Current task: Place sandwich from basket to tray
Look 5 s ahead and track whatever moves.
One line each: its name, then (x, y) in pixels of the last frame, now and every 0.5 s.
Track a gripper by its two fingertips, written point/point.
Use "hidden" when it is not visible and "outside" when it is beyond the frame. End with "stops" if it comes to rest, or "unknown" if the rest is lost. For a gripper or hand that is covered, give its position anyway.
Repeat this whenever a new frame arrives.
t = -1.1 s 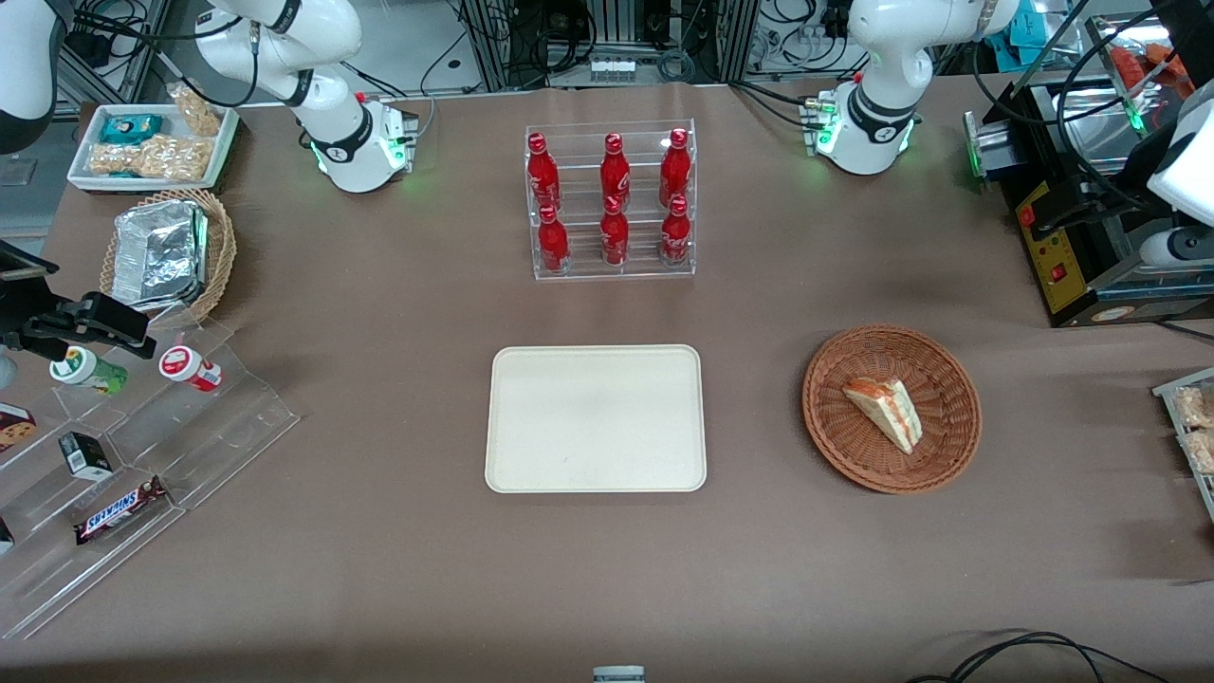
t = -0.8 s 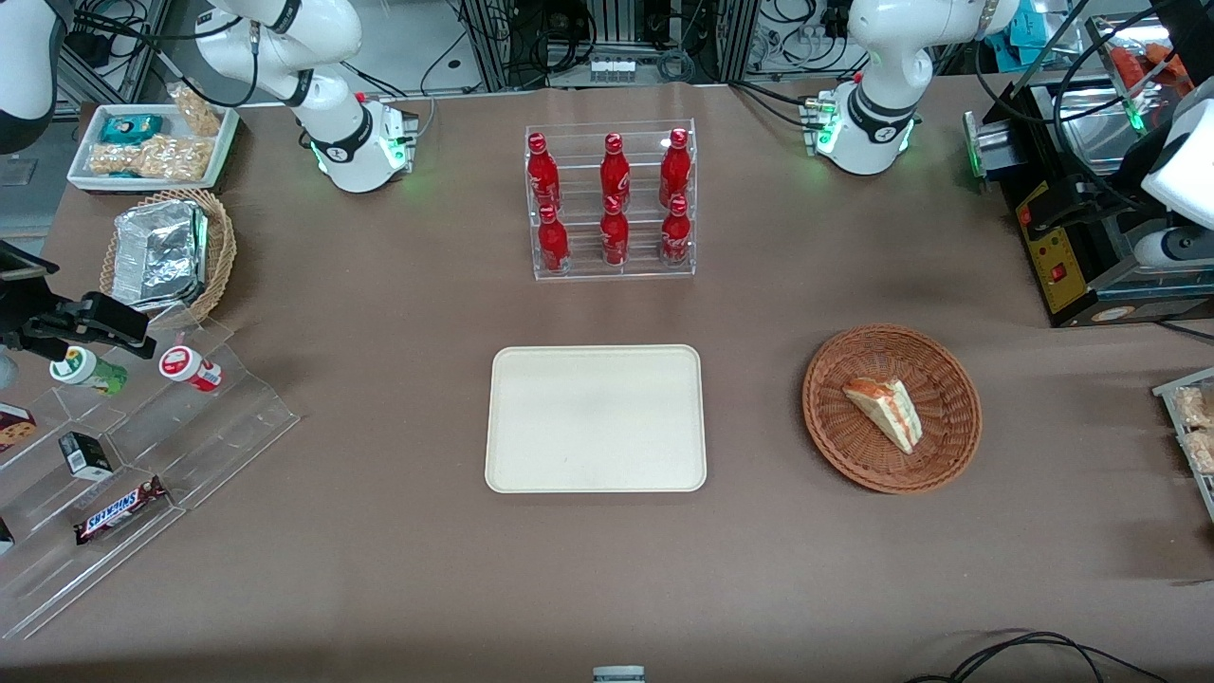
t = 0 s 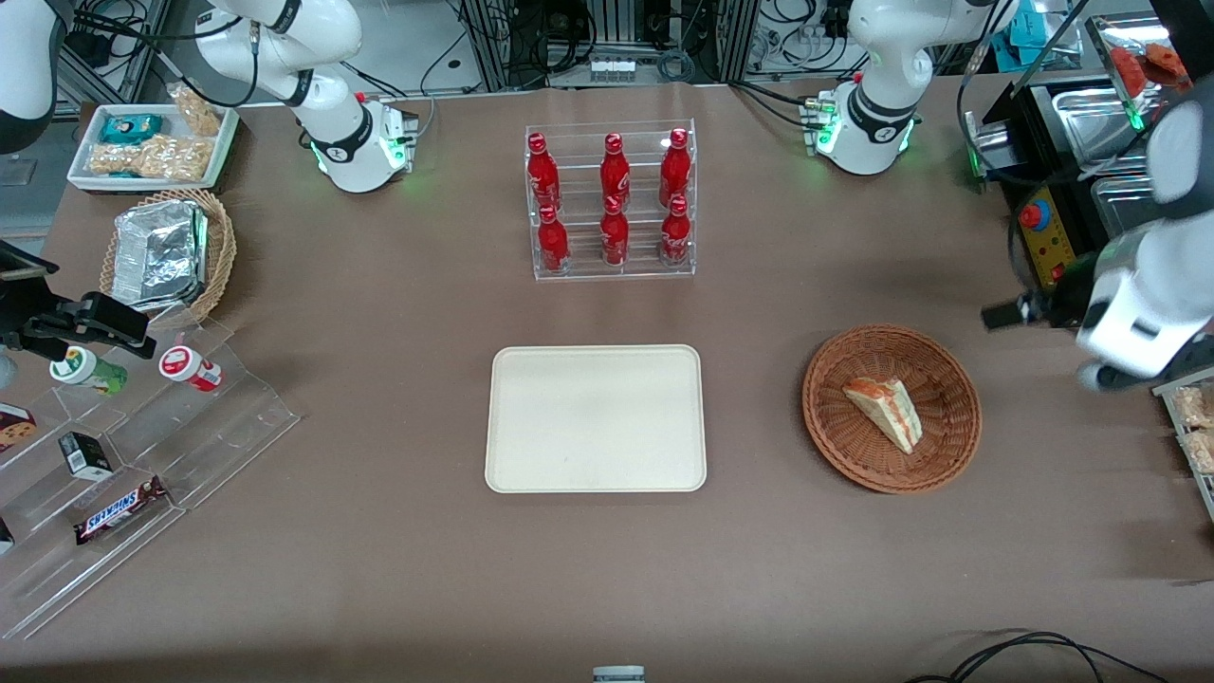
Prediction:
triangular sandwich: (886, 410) (886, 410) (886, 410) (886, 410) (886, 410) (887, 411) (883, 409) (807, 391) (670, 382) (635, 394) (606, 402)
gripper: (987, 319)/(1055, 300) (944, 402)/(996, 373) (909, 442)/(947, 406) (886, 442)/(918, 404) (874, 427)/(905, 390) (876, 416)/(892, 397) (895, 406)/(903, 400) (807, 375)/(816, 373) (662, 355)/(673, 356) (621, 377)/(633, 378) (602, 388)/(617, 388)

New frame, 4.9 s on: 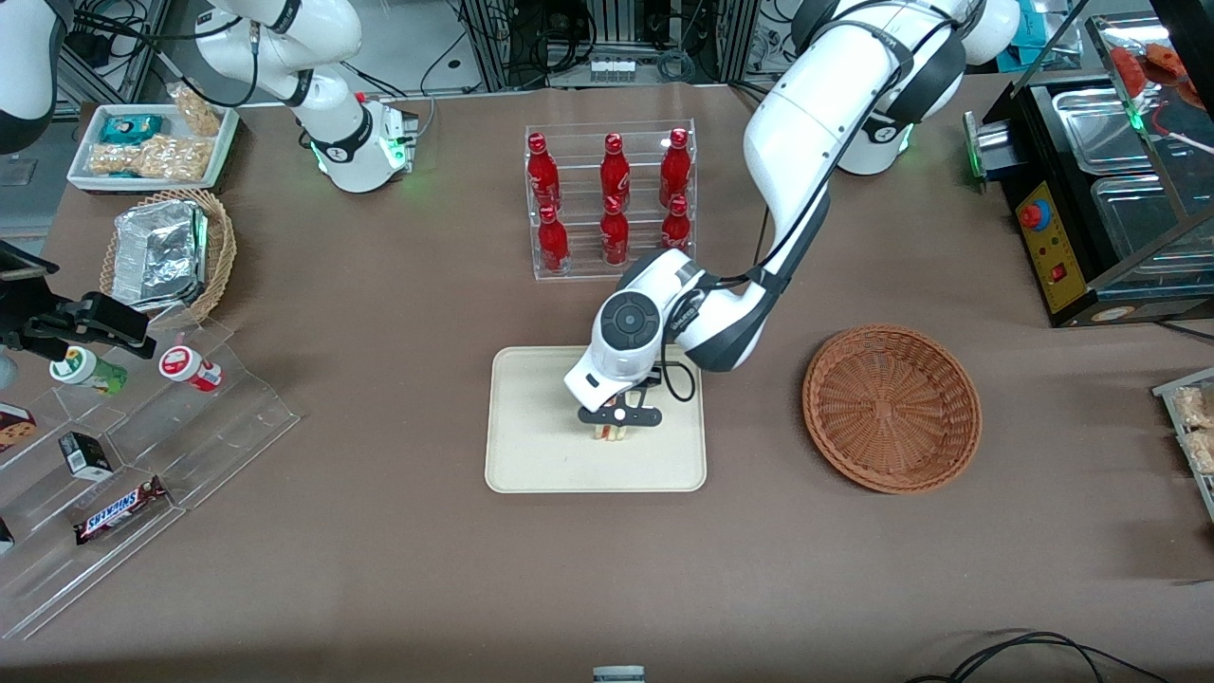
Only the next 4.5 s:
gripper: (609, 387)/(623, 388) (594, 390)/(612, 390) (582, 395)/(625, 391) (601, 387)/(655, 380) (700, 350)/(763, 342) (886, 284)/(956, 276) (1034, 240)/(1103, 216) (1052, 215)/(1124, 192) (1024, 220)/(1097, 200) (1017, 222)/(1092, 202)

